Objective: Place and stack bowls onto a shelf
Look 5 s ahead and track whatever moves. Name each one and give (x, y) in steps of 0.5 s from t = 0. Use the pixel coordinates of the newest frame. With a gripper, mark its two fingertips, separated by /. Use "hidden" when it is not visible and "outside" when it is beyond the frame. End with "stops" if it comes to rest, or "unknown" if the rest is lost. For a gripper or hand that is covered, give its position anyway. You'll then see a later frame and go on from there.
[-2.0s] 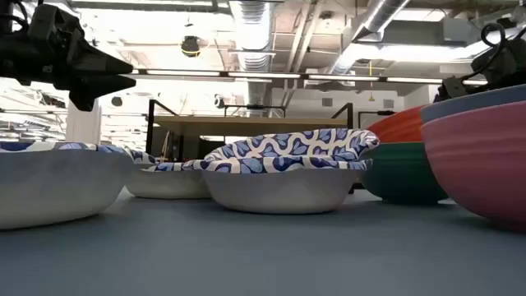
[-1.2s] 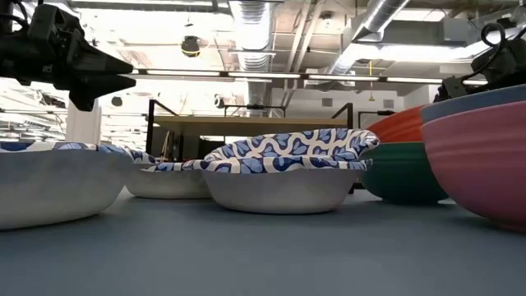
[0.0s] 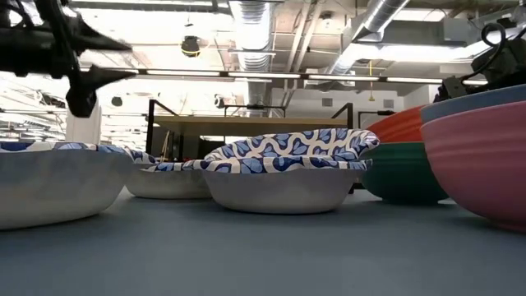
blue-patterned white paper bowl: (175, 179) (175, 179) (175, 179) (175, 179) (175, 179) (175, 179) (175, 179) (175, 179) (177, 180) (177, 108) (210, 25)
blue-patterned white paper bowl: (291, 163) (291, 163) (291, 163) (291, 163) (291, 163) (291, 163) (291, 163) (291, 163) (302, 163) stops
blue-patterned white paper bowl: (279, 184) (279, 184) (279, 184) (279, 184) (279, 184) (279, 184) (279, 184) (279, 184) (288, 185) stops
robot's left gripper: (134, 67)/(130, 46) outside outside outside (104, 40)/(112, 22) (92, 109)/(106, 104) (130, 152)/(147, 147) (129, 181)/(146, 177) (131, 176)/(132, 176) (137, 114)/(137, 114) (182, 48)/(182, 48)
robot's right gripper: (403, 126)/(407, 141) (403, 125)/(406, 140) (400, 112)/(404, 136) outside/(410, 7) outside (375, 26)/(382, 48) (387, 34)/(394, 54) (386, 45)/(396, 62) (386, 52)/(398, 66) stops

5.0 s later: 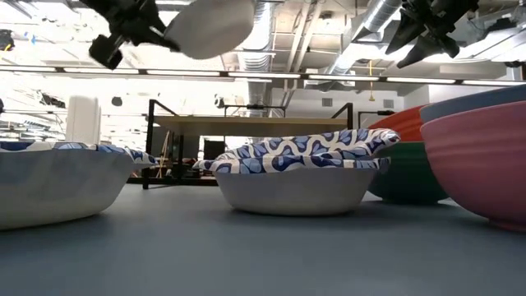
blue-patterned white paper bowl: (210, 25) (210, 67) (211, 83) (212, 99) (212, 109) stops
robot's left gripper: (182, 48)/(182, 48) (180, 70)/(180, 70) (191, 109)/(191, 109) (182, 113)/(183, 113) (176, 113)/(189, 106) (168, 66)/(181, 51) (229, 44)/(234, 24) (285, 97)/(284, 88) (309, 129)/(304, 124) (309, 144)/(301, 143) (300, 152)/(295, 152)
robot's right gripper: (386, 55)/(398, 68) (380, 67)/(392, 79) stops

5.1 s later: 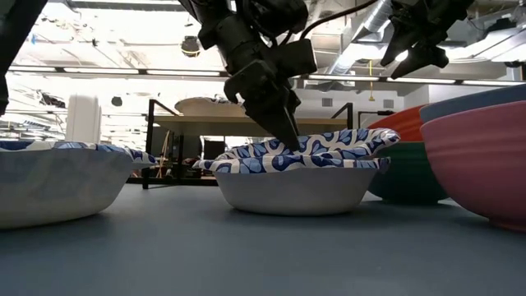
blue-patterned white paper bowl: (306, 164) (300, 150) (289, 110) (258, 62) (227, 64) (222, 74) (215, 90) (213, 100) (213, 102) stops
robot's left gripper: (301, 151)/(297, 151) (289, 147)/(289, 147) (283, 91)/(283, 91) (238, 49)/(238, 49) (202, 69)/(202, 69) (194, 72)/(194, 72) (194, 93)/(194, 93) (187, 99)/(187, 99) (185, 101)/(190, 98) (173, 103)/(187, 96) (184, 54)/(191, 38)

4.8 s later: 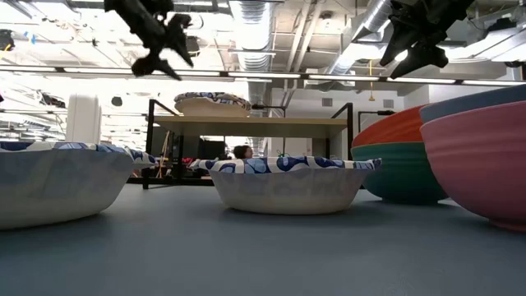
blue-patterned white paper bowl: (287, 184) (287, 184) (286, 184) (283, 183) (280, 182) (278, 162) (277, 90) (255, 36) (222, 72) (217, 92) (216, 97)
robot's left gripper: (183, 79)/(193, 67) (196, 19)/outside (228, 59)/(240, 39) (236, 153)/(251, 148) (236, 184)/(250, 183) (235, 176)/(236, 176) (258, 76)/(258, 76) (225, 37)/(225, 37) (191, 70)/(191, 70) (194, 91)/(194, 91) (186, 93)/(189, 92)
robot's right gripper: (382, 64)/(392, 79) (382, 64)/(392, 79) (382, 64)/(392, 79) (382, 64)/(392, 79) (382, 64)/(392, 79) (382, 64)/(392, 78) (382, 64)/(391, 78) (375, 57)/(383, 72) stops

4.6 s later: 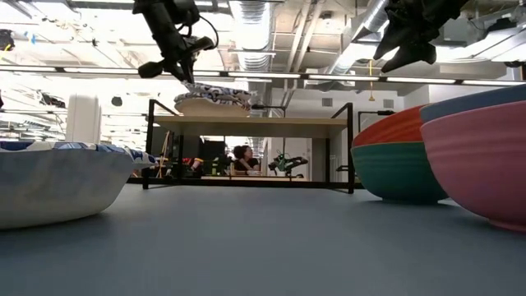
blue-patterned white paper bowl: (39, 183) (39, 183) (39, 183) (39, 183) (39, 183) (39, 183) (57, 181) (75, 179) (124, 141) (193, 80) (245, 39)
robot's left gripper: (193, 91)/(193, 91) (183, 94)/(189, 92) (168, 98)/(182, 95) (156, 68)/(166, 58) (142, 59)/(139, 40) (97, 143)/(88, 132) (69, 175)/(61, 166) (62, 171)/(62, 171) (167, 33)/(167, 33) (229, 3)/(229, 3) (212, 31)/(212, 31)

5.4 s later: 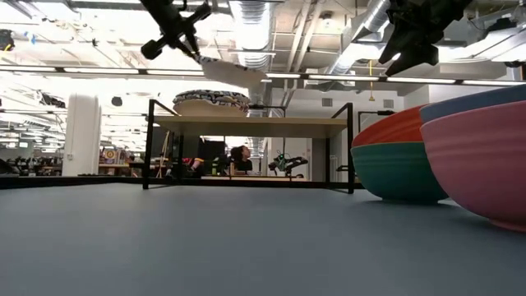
blue-patterned white paper bowl: (232, 72) (214, 86) (212, 87) (211, 88) (210, 89) (210, 89) (211, 92) (212, 96) stops
robot's left gripper: (202, 63)/(202, 63) (183, 74)/(183, 74) (178, 81)/(181, 80) (174, 87)/(187, 81) (168, 82)/(181, 77) (181, 63)/(182, 63) (177, 86)/(177, 86) (188, 58)/(188, 58) (192, 17)/(193, 15) outside (336, 18)/(340, 9)
robot's right gripper: (381, 62)/(388, 76) (381, 62)/(388, 76) (381, 62)/(388, 76) (381, 62)/(388, 76) (381, 62)/(389, 76) (381, 62)/(389, 76) (381, 62)/(388, 76) (389, 81)/(397, 92) (412, 137)/(424, 143) (415, 120)/(428, 129) (421, 92)/(435, 107)

